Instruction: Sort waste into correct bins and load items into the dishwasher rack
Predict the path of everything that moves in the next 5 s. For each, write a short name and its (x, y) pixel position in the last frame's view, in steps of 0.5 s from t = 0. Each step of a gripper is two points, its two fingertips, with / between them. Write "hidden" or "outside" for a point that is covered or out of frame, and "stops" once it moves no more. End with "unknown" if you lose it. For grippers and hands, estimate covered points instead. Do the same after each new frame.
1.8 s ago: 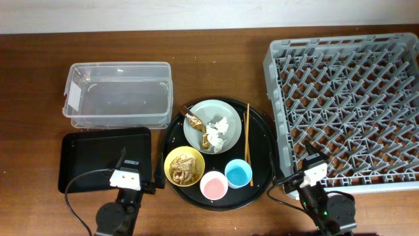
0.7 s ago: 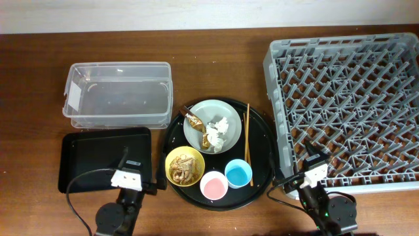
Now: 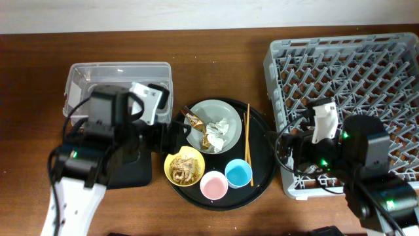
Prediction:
pink cup: (214, 186) (214, 186) (209, 148) (211, 131) (222, 111) (314, 151) (306, 157) stops
blue cup: (238, 174) (238, 174) (237, 174) (237, 174) (237, 174) (237, 174) (237, 174) (234, 147) (230, 119) (243, 110) (311, 132)
robot's left gripper: (159, 119)/(190, 130) (194, 178)/(209, 185) (197, 151)/(197, 151) (203, 115)/(203, 115) (201, 115)/(205, 114) (181, 123)/(201, 117) (198, 139)/(225, 146) (222, 166)/(222, 166) (210, 106)/(210, 106) (213, 111)/(213, 111) (189, 124)/(210, 117)
robot's right gripper: (268, 134)/(299, 125) (271, 136)/(302, 135) (270, 138)/(294, 136) (222, 139)/(230, 120) (227, 126)/(229, 114) (314, 151)/(329, 158) (312, 124)/(339, 135) (308, 131)/(334, 142) (259, 135)/(276, 124) (231, 132)/(236, 117) (341, 142)/(357, 154)

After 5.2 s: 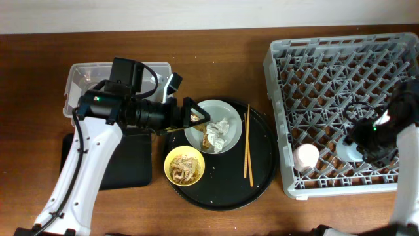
blue cup: (351, 149) (340, 149) stops
yellow bowl: (185, 167) (185, 167) (185, 167) (179, 161) (150, 144) (134, 142) (133, 141) hidden hidden (198, 171) (198, 171)
food scraps: (184, 168) (184, 168) (184, 168) (178, 164) (148, 156) (132, 166) (132, 163) (131, 161) stops
robot's left gripper: (188, 124)/(209, 118) (178, 132)/(199, 128) (188, 154)/(208, 157) (203, 170)/(203, 170) (155, 138)/(155, 138) (132, 135)/(132, 135) (131, 133)/(131, 133) (178, 158)/(178, 158) (212, 169)/(224, 174) (206, 126)/(225, 131) (204, 122)/(221, 125)
robot's right gripper: (344, 143)/(363, 157) (317, 117)/(345, 124) (307, 122)/(335, 127) (306, 120)/(333, 126) (306, 120)/(333, 126) (306, 120)/(333, 126) (306, 120)/(333, 126) (306, 120)/(333, 126) (306, 120)/(333, 126) (305, 121)/(332, 127) (304, 121)/(330, 128)

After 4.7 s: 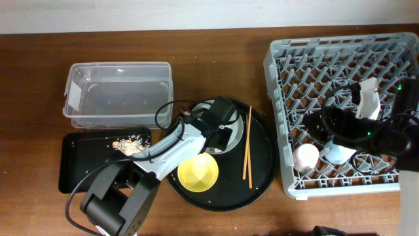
large crumpled white tissue: (216, 137) (216, 137) (186, 104) (161, 77) hidden (149, 104) (148, 105) (147, 106) (147, 106) hidden hidden
small crumpled white tissue: hidden hidden hidden (222, 127) (222, 127) hidden (160, 91) stops
gold foil wrapper: (198, 126) (196, 124) (194, 122) (192, 121) (192, 121) (192, 121) (192, 121) (167, 108) (136, 92) hidden (136, 92)
robot's left gripper: (210, 132)/(225, 138) (212, 121)/(228, 125) (197, 83)/(197, 83) (147, 65)/(149, 66) (220, 122)/(235, 130) (176, 83)/(178, 83) (196, 112)/(212, 113) (210, 123)/(210, 123) (140, 90)/(161, 86) (114, 105)/(156, 111) (114, 105)/(156, 111)
robot's right gripper: (304, 120)/(331, 128) (304, 121)/(330, 129) (304, 122)/(330, 129) (304, 122)/(330, 129) (304, 122)/(330, 129) (304, 122)/(330, 130) (303, 123)/(330, 131) (303, 124)/(330, 131) (303, 124)/(329, 132) (292, 142)/(324, 139) (290, 137)/(321, 136)

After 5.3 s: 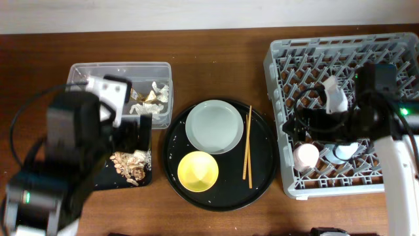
yellow bowl: (198, 171) (198, 171) (198, 171) (198, 171) hidden hidden hidden (336, 106) (334, 109) (331, 113) (331, 113)
grey plate: (214, 127) (214, 127) (214, 127) (214, 127) (214, 127) (214, 127) (214, 127) (214, 127) (214, 127) (214, 127) (241, 110)
robot's left gripper: (108, 111)/(151, 118) (127, 145)/(163, 154) (130, 148)/(165, 157) stops
robot's right gripper: (284, 129)/(313, 132) (275, 128)/(302, 136) (275, 117)/(301, 126) (208, 156)/(231, 148) (216, 175)/(223, 174) (304, 112)/(304, 112) (368, 98)/(368, 98) (358, 87)/(359, 87) (289, 98)/(309, 95) (224, 148)/(239, 152) (231, 146)/(231, 146)

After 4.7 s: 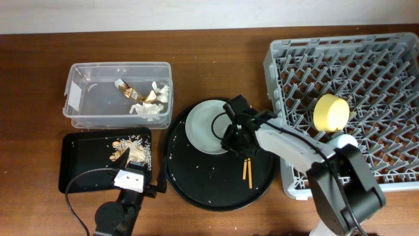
grey plate: (214, 127) (265, 95) (332, 120) (389, 152) (389, 152) (387, 150) (386, 134) (386, 96) (383, 76) (379, 82) (380, 89)
robot's right gripper: (226, 147)/(237, 152) (269, 112)/(269, 112) (411, 77)/(411, 77) (349, 75)/(378, 73) (393, 159)/(399, 177) (392, 176)/(398, 193) (401, 161)/(401, 161) (418, 85)/(418, 85) (404, 68)/(405, 68) (383, 59)/(383, 59) (386, 57)/(386, 57)

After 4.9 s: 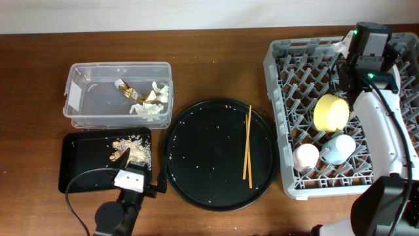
grey plate: (380, 87) (377, 99) (375, 111) stops
wooden chopstick: (247, 142) (247, 142) (247, 142) (247, 142) (247, 141) (247, 139) (247, 138) (257, 128) (280, 98) hidden hidden
robot's right gripper: (386, 57)/(386, 57) (392, 58)/(392, 58) (289, 83)/(318, 61) (236, 135)/(255, 136) (247, 146)/(247, 146) (250, 134)/(252, 134) (245, 136)/(255, 137) (251, 135)/(251, 135) (293, 91)/(293, 91) (261, 116)/(270, 114) (251, 144)/(261, 143)

